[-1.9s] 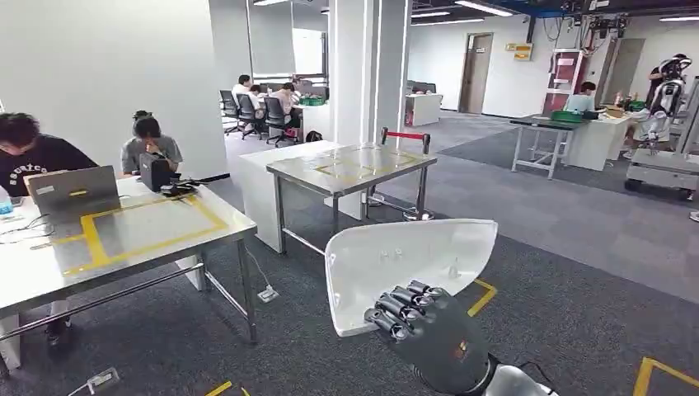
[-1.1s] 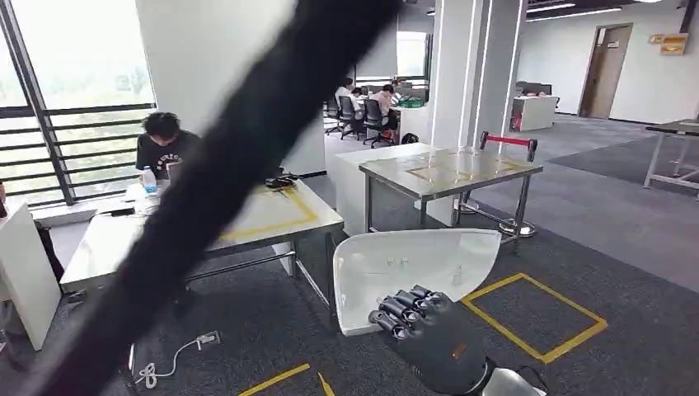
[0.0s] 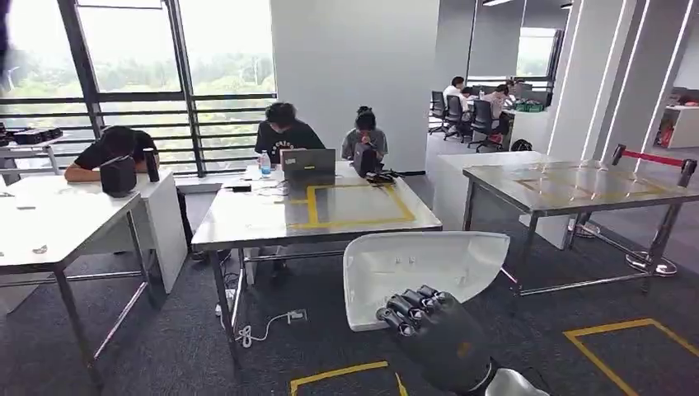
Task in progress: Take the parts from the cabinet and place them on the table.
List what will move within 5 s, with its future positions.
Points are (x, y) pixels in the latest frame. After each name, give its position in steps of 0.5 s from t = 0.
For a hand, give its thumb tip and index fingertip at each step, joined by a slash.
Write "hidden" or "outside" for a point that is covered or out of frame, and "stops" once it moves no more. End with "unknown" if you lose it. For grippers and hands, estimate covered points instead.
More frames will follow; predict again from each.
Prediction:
white plastic shell part: (422, 278) (423, 280) (426, 280) (424, 280) (428, 280) (427, 282) (429, 286) (430, 288) (433, 289) (437, 291) (440, 283)
right robot hand: (400, 312)/(379, 314) (401, 313)/(380, 315) (403, 313)/(382, 315) (401, 313)/(380, 315) (405, 312)/(384, 314) (404, 314)/(383, 316) (406, 317)/(384, 319) (407, 319)/(387, 322) (410, 320)/(389, 323) (413, 322)/(391, 324) (416, 314)/(394, 316)

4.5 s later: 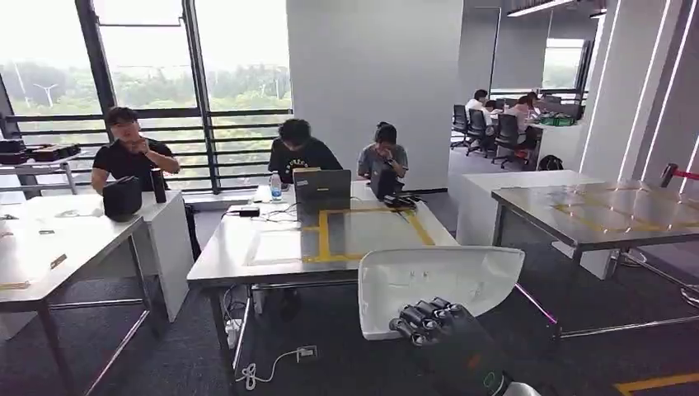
white plastic shell part: (437, 291) (440, 283) (439, 282) (434, 283) (427, 285) (424, 282) (420, 277) (416, 275) (416, 278) (413, 282) (406, 282)
right robot hand: (413, 322)/(391, 324) (416, 314)/(394, 316) (415, 313)/(393, 315) (409, 313)/(387, 315) (404, 316)/(383, 318) (402, 314)/(381, 316) (398, 309)/(378, 311) (394, 307)/(374, 309) (394, 308)/(373, 311) (392, 312)/(371, 314) (385, 311)/(364, 314)

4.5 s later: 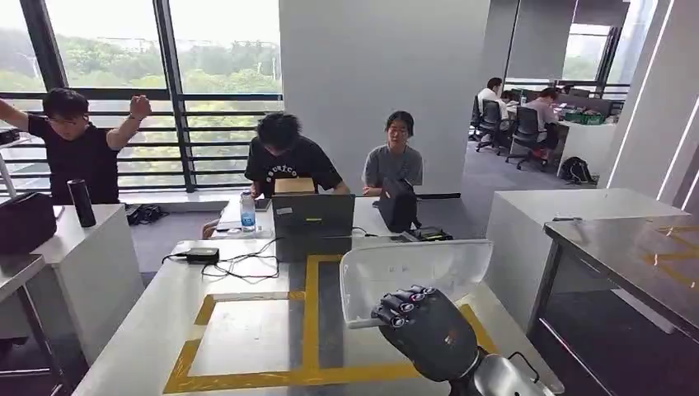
white plastic shell part: (414, 282) (406, 282) (398, 281) (391, 281) (384, 280) (381, 278) (387, 278) (411, 282) (407, 301) (394, 355) (391, 387)
right robot hand: (392, 312)/(371, 314) (385, 311)/(364, 314) (379, 310)/(357, 313) (372, 309)/(350, 312) (365, 305)/(342, 308) (361, 301)/(339, 303) (367, 297)/(345, 297) (386, 295)/(368, 291) (382, 311)/(364, 306) (370, 363)/(352, 357) (358, 391)/(342, 378)

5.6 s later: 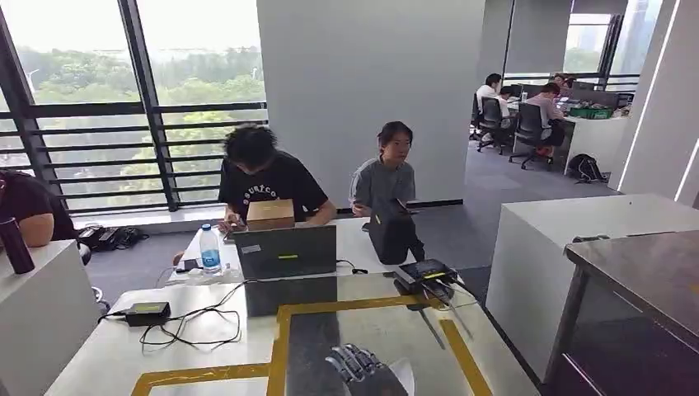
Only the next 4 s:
white plastic shell part: (382, 391) hidden hidden (349, 394) (364, 392) (361, 374) (366, 361) (374, 349) (382, 338)
right robot hand: (330, 394)/(325, 359) (308, 370)/(316, 294) (318, 350)/(327, 270) (322, 359)/(329, 277) (331, 365)/(339, 283) (335, 366)/(344, 284) (337, 368)/(346, 284) (339, 370)/(348, 285) (340, 373)/(350, 285)

